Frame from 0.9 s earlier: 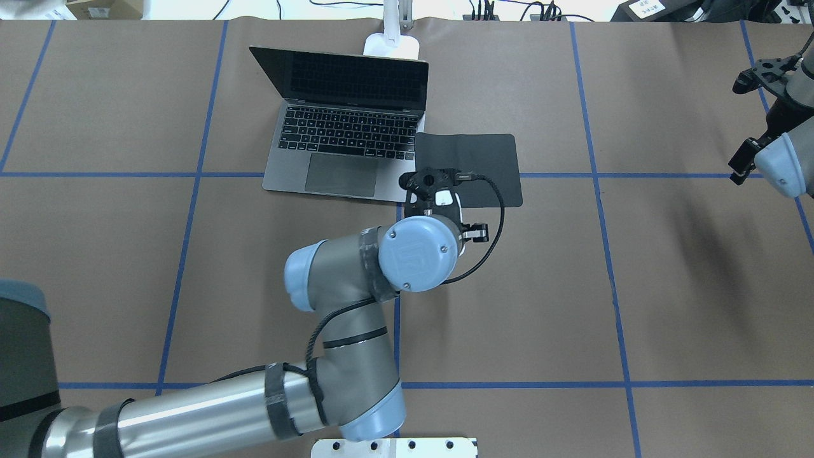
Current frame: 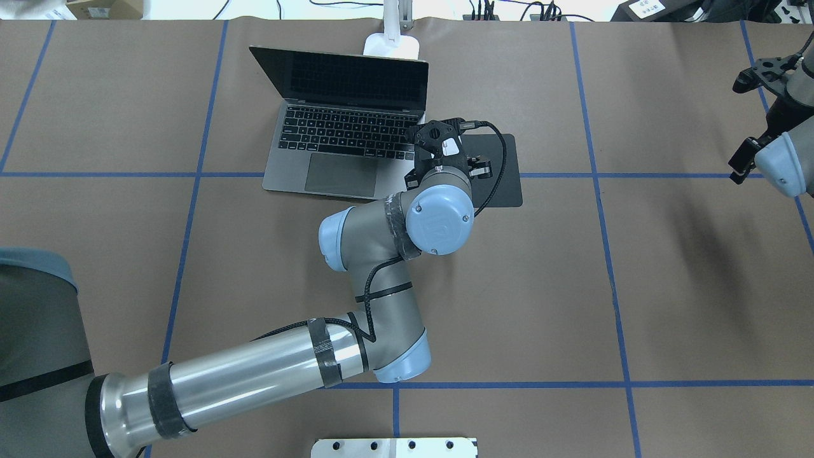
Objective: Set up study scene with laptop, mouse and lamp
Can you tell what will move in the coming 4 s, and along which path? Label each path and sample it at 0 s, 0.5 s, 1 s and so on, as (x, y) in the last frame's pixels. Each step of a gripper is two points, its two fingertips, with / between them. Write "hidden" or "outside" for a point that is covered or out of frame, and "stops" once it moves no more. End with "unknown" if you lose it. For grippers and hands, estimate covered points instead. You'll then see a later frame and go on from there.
robot's left gripper: (434, 167)/(464, 162) (428, 166)/(457, 159) (428, 166)/(466, 158) (434, 163)/(480, 155) (394, 171)/(446, 167) (279, 158)/(332, 158) (133, 123)/(188, 127) (3, 88)/(58, 95) outside
robot's right gripper: (737, 179)/(776, 162) (737, 179)/(775, 162) (736, 178)/(775, 161) (739, 173)/(779, 156) (728, 145)/(775, 135) (721, 122)/(771, 117) (752, 111)/(803, 105) (811, 121)/outside outside

